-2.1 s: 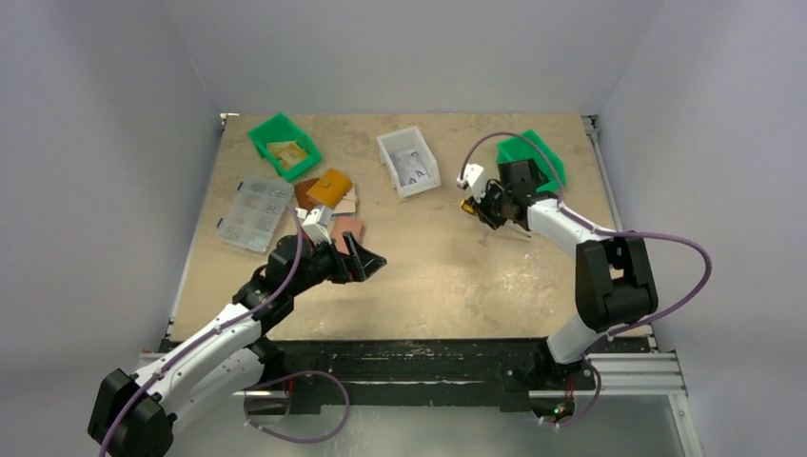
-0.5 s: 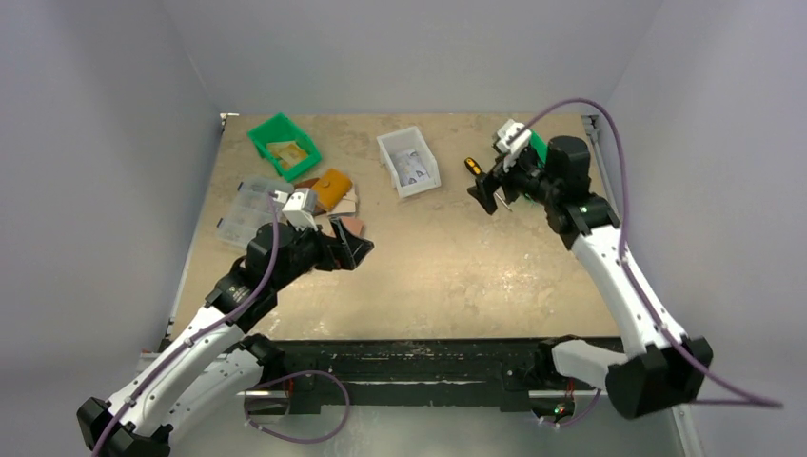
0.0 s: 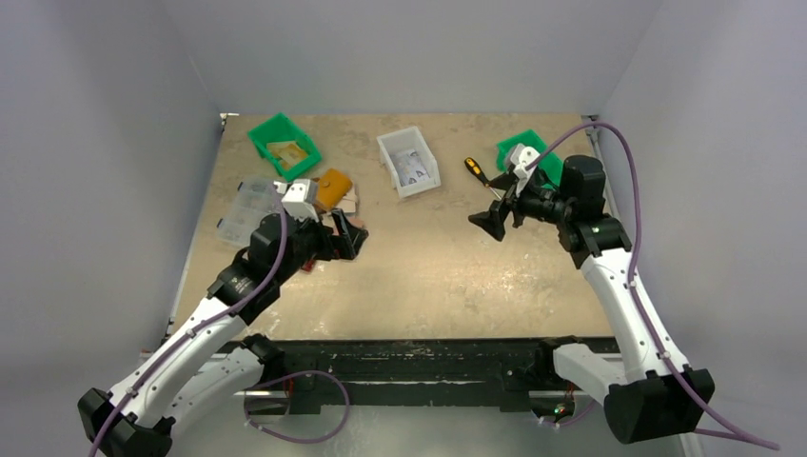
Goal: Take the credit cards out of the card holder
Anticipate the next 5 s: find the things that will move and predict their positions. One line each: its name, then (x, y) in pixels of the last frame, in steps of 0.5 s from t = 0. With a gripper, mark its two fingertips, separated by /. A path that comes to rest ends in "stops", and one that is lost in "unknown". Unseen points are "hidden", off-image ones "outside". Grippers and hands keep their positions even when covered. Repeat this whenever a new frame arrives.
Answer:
pinkish-brown card holder: (344, 237) (344, 237) (344, 237) (344, 237) (344, 237) (344, 237) (345, 237) (345, 237) (346, 237) (351, 237) (368, 243)
robot's left gripper: (331, 229)/(366, 232) (331, 221)/(368, 225) (335, 202)/(368, 209) (330, 212)/(361, 218) (325, 221)/(353, 222) (330, 226)/(351, 224) (332, 228)/(349, 226) (330, 228)/(348, 226) (333, 228)/(348, 226) (339, 227)/(348, 226) (357, 227)/(363, 227)
robot's right gripper: (471, 216)/(491, 183) (472, 228)/(489, 198) (474, 229)/(490, 200) (472, 233)/(487, 205) stops

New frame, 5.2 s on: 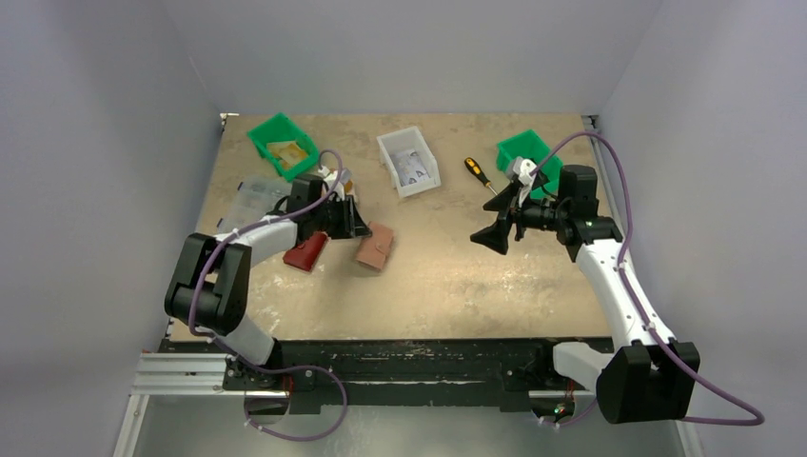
pinkish-brown card holder: (375, 246) (404, 256) (419, 269) (430, 276) stops
robot's left gripper: (366, 233)/(371, 233) (392, 244)/(396, 243) (406, 261)/(411, 259) (414, 268)/(418, 265) (418, 267)/(422, 265) (418, 266)/(422, 263) (418, 266)/(422, 263) (417, 268)/(420, 265) (412, 275)/(415, 273) stops
robot's right gripper: (471, 236)/(484, 206) (449, 258)/(455, 230) (438, 267)/(445, 241) (433, 276)/(439, 252) (431, 278)/(436, 256) (432, 274)/(437, 258) (435, 265)/(436, 262) (437, 261)/(437, 260) (443, 251)/(443, 250) (434, 262)/(437, 254) (429, 274)/(434, 259)

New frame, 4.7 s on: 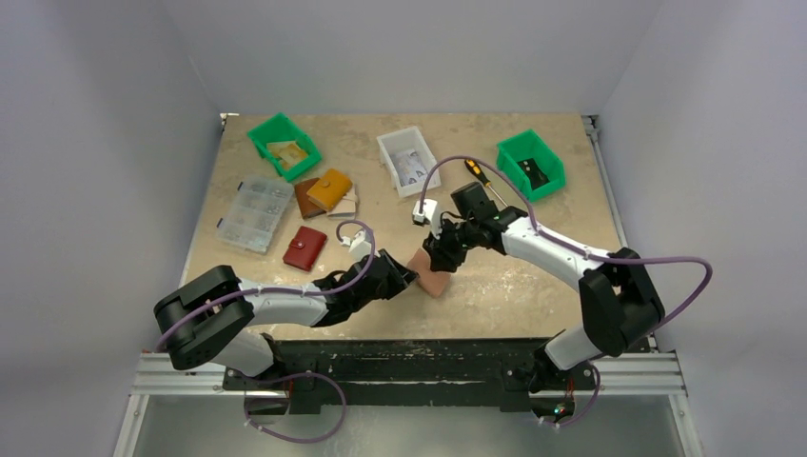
pinkish-brown card holder: (430, 273) (430, 273) (429, 274) (431, 272) (431, 272) (431, 272) (433, 271) (436, 267) (442, 263) stops
robot's left gripper: (413, 276)/(416, 274) (415, 276)/(418, 274) (414, 277)/(417, 275) (413, 279)/(414, 278) (404, 289)/(416, 284) (407, 290)/(421, 281) (407, 286)/(420, 274) (413, 272)/(424, 258) (416, 268)/(428, 255) (413, 269)/(424, 257) (420, 265)/(433, 254)
robot's right gripper: (431, 269)/(435, 256) (431, 269)/(435, 259) (432, 263)/(432, 263) (444, 249)/(445, 249) (435, 269)/(440, 254) (427, 274)/(433, 254) (428, 266)/(431, 258) (432, 258)/(432, 257) (437, 256)/(438, 256) (437, 258)/(444, 242) (440, 258)/(448, 241)

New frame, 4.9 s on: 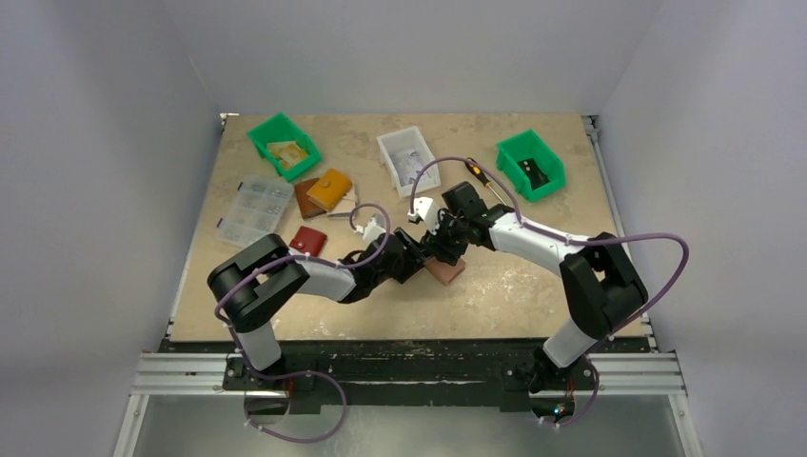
robot's left gripper: (420, 266)/(432, 254) (420, 264)/(431, 254) (421, 262)/(428, 255) (404, 271)/(415, 261) (405, 274)/(420, 265) (408, 273)/(427, 261) (414, 272)/(430, 261) (421, 270)/(434, 263) (421, 272)/(434, 268) (423, 258)/(435, 257) (425, 252)/(431, 251)
robot's right gripper: (439, 258)/(447, 241) (442, 257)/(447, 247) (445, 248)/(446, 248) (450, 245)/(455, 238) (444, 252)/(458, 241) (442, 242)/(447, 240) (441, 239)/(442, 239) (440, 233)/(440, 233) (440, 231)/(440, 232) (436, 236)/(436, 236) (435, 238)/(435, 238)

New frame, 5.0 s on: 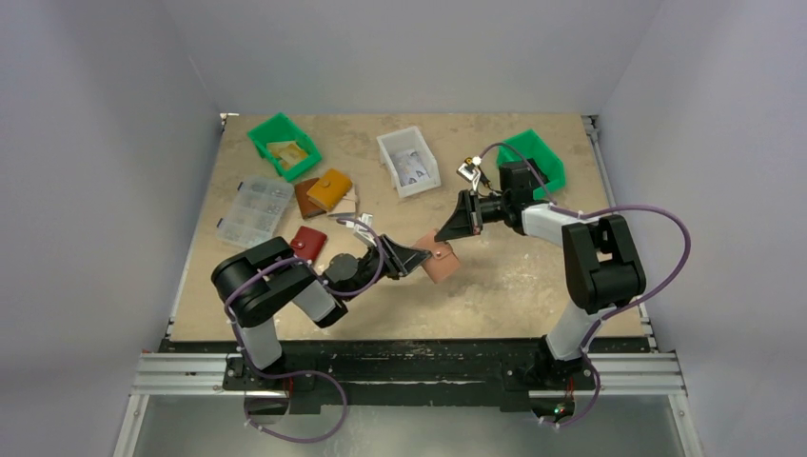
pinkish-brown card holder: (436, 256) (435, 250) (430, 249) (426, 254) (426, 257) (427, 260) (423, 266) (417, 275) (416, 289) (418, 297) (429, 275)
robot's left gripper: (426, 252)/(430, 251) (417, 249)/(419, 248) (419, 246)/(423, 242) (415, 252)/(419, 248) (414, 256)/(419, 252) (415, 258)/(419, 255) (411, 262)/(416, 260) (408, 271)/(413, 273) (408, 283)/(411, 287) (414, 291)/(416, 296) (373, 248)/(400, 263)
robot's right gripper: (435, 238)/(435, 238) (441, 235)/(444, 221) (432, 256)/(439, 231) (429, 252)/(437, 231) (426, 256)/(429, 246) (432, 237)/(432, 237) (443, 232)/(448, 225) (429, 271)/(434, 247) (435, 284)/(432, 257) (434, 283)/(431, 276) (436, 268)/(436, 267)

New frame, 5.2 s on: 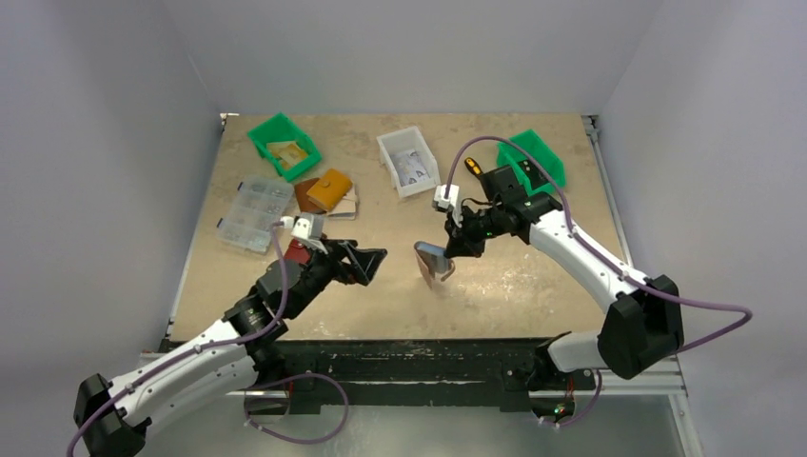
pinkish-brown card holder: (434, 263) (436, 261) (435, 262) (432, 263) (427, 270) (423, 269) (414, 266) stops
robot's left gripper: (356, 242)/(386, 250) (390, 262)/(420, 270) (409, 254)/(440, 259) (414, 257)/(416, 257) (408, 270)/(410, 271) (405, 259)/(407, 259) (391, 264)/(392, 264) (380, 274)/(390, 272) (352, 258)/(368, 257) (413, 263)/(419, 263) (408, 270)/(409, 269)
robot's right gripper: (445, 253)/(445, 252) (449, 256)/(449, 255) (447, 255)/(447, 255) (451, 254)/(451, 253) (449, 256)/(458, 245) (436, 247)/(440, 228) (418, 260)/(420, 256) (417, 255)/(421, 250) (418, 255)/(422, 249) (422, 250)/(423, 249) (428, 245)/(429, 245)

